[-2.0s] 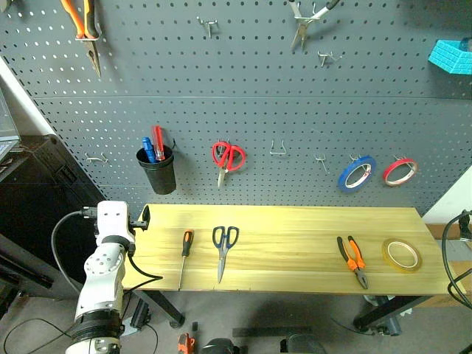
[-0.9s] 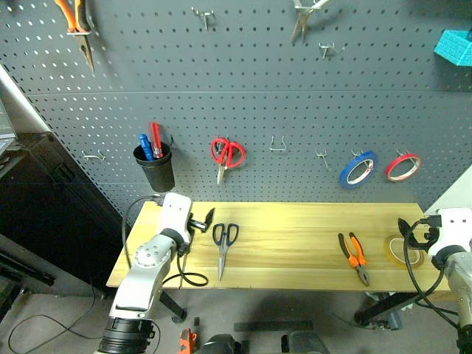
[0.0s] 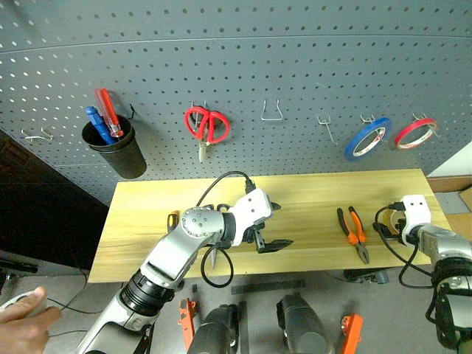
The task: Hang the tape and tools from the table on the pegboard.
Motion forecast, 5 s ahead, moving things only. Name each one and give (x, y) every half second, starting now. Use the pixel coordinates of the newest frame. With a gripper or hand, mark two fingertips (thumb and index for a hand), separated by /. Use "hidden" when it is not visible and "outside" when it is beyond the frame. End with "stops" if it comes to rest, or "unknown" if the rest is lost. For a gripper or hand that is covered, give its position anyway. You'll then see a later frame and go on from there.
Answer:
yellow tape roll: (398, 221) (400, 221) (398, 221) (419, 190) (353, 138) (327, 138) (318, 132) (314, 134) (316, 133) (314, 139) (309, 142)
orange and black pliers: (355, 234) (356, 235) (355, 235) (353, 232) (354, 232) (352, 231) hidden (348, 229) (348, 229) (347, 233) (341, 233)
blue tape roll: (368, 139) (372, 139) (372, 140) (367, 136) (369, 136) (371, 131) (360, 132) (355, 131) (356, 131) (355, 136) (350, 139)
left gripper: (281, 206)/(294, 241) (280, 214)/(291, 250) (268, 209)/(280, 244) (264, 192)/(278, 225) (240, 167)/(263, 192) (243, 170)/(266, 196) (246, 181)/(265, 210) (262, 204)/(274, 238) (261, 207)/(274, 243) (260, 207)/(273, 243) (248, 206)/(263, 239)
right gripper: (373, 224)/(406, 221) (378, 223)/(407, 221) (382, 226)/(395, 225) (403, 199)/(411, 196) (323, 156)/(334, 151) (303, 148)/(313, 143) (313, 194)/(351, 190) (333, 230)/(365, 228) (341, 237)/(362, 235) (344, 238)/(353, 237) (339, 237)/(347, 235)
human hand: (41, 289)/(59, 311) (61, 291)/(72, 316) (10, 332)/(18, 336) outside outside outside outside outside outside outside outside

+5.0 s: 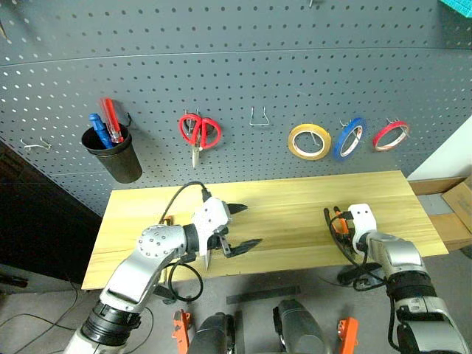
yellow tape roll: (309, 142) (315, 141) (313, 139) (313, 139) (313, 139) (313, 139) (318, 139) (321, 140) stops
orange and black pliers: (341, 233) (287, 182) (257, 73) (254, 81) (255, 90) (263, 107) (271, 106) (275, 106) stops
blue-handled scissors: (209, 235) (211, 232) (209, 233) (209, 233) (209, 232) (208, 233) (212, 231) (213, 231) (213, 230) (213, 217) (219, 197)
blue tape roll: (350, 139) (355, 139) (350, 138) (352, 137) (352, 137) (351, 137) (358, 138) stops
left gripper: (248, 206)/(263, 239) (183, 192)/(209, 207) (185, 167)/(215, 184) (193, 157)/(224, 176) (201, 155)/(231, 175) (202, 175)/(230, 192) (189, 223)/(221, 231) (191, 238)/(220, 241) (202, 235)/(218, 237) (209, 224)/(216, 226) (216, 209)/(222, 212)
right gripper: (339, 237)/(347, 235) (281, 190)/(297, 187) (249, 91)/(271, 88) (249, 98)/(267, 94) (249, 110)/(268, 105) (249, 145)/(282, 135) (243, 215)/(262, 190) (243, 232)/(259, 202) (253, 248)/(265, 215) (260, 242)/(273, 207) (269, 227)/(283, 190)

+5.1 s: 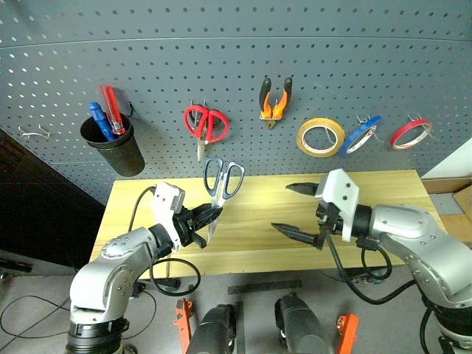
yellow tape roll: (321, 137) (321, 137) (321, 137) (321, 137) (316, 137) (319, 137) (318, 136) (320, 139) (323, 142) (324, 148) (322, 150)
orange and black pliers: (274, 103) (274, 103) (274, 103) (273, 103) (269, 103) (272, 103) (271, 103) (275, 105) (280, 108) (283, 114) (281, 117)
blue-handled scissors: (220, 193) (206, 150) (204, 142) (205, 145) (201, 141) (201, 140) (201, 139) (207, 141) (214, 143) (217, 147) (216, 149)
black and orange screwdriver: (169, 237) (170, 237) (169, 237) (169, 237) (167, 239) (167, 238) (163, 242) (147, 202) (132, 161) (85, 65) (114, 79)
blue tape roll: (361, 136) (362, 136) (364, 136) (364, 135) (356, 135) (359, 136) (358, 135) (361, 138) (365, 142) (364, 149) (361, 150)
left gripper: (217, 206)/(223, 209) (206, 169)/(211, 173) (207, 159)/(212, 161) (200, 161)/(221, 167) (149, 221)/(183, 225) (147, 233)/(175, 235) (159, 235)/(167, 236) (143, 195)/(152, 196) (128, 154)/(137, 156) (77, 64)/(93, 64) (110, 75)/(122, 75)
right gripper: (271, 223)/(285, 187) (280, 209)/(296, 173) (277, 207)/(291, 170) (276, 205)/(291, 168) (258, 229)/(275, 198) (242, 237)/(258, 203) (242, 238)/(257, 204) (248, 227)/(259, 188) (254, 216)/(262, 172) (254, 204)/(260, 160) (254, 200)/(261, 156)

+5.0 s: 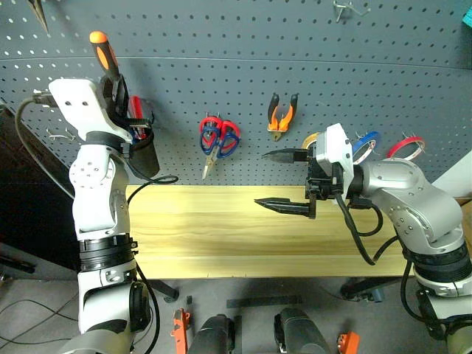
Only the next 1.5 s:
yellow tape roll: (322, 150) (313, 152) (305, 155) (302, 159)
orange and black pliers: (281, 117) (271, 121) (263, 126) (260, 132)
blue-handled scissors: (216, 149) (211, 154) (207, 159) (204, 165)
black and orange screwdriver: (114, 79) (125, 104) (133, 131) (139, 147)
blue tape roll: (361, 150) (351, 151) (342, 153) (336, 158)
left gripper: (110, 75)/(122, 75) (130, 92)/(153, 94) (149, 107)/(184, 114) (164, 141)/(201, 146)
right gripper: (254, 200)/(261, 156) (265, 202)/(275, 159) (280, 201)/(294, 162) (284, 203)/(301, 170)

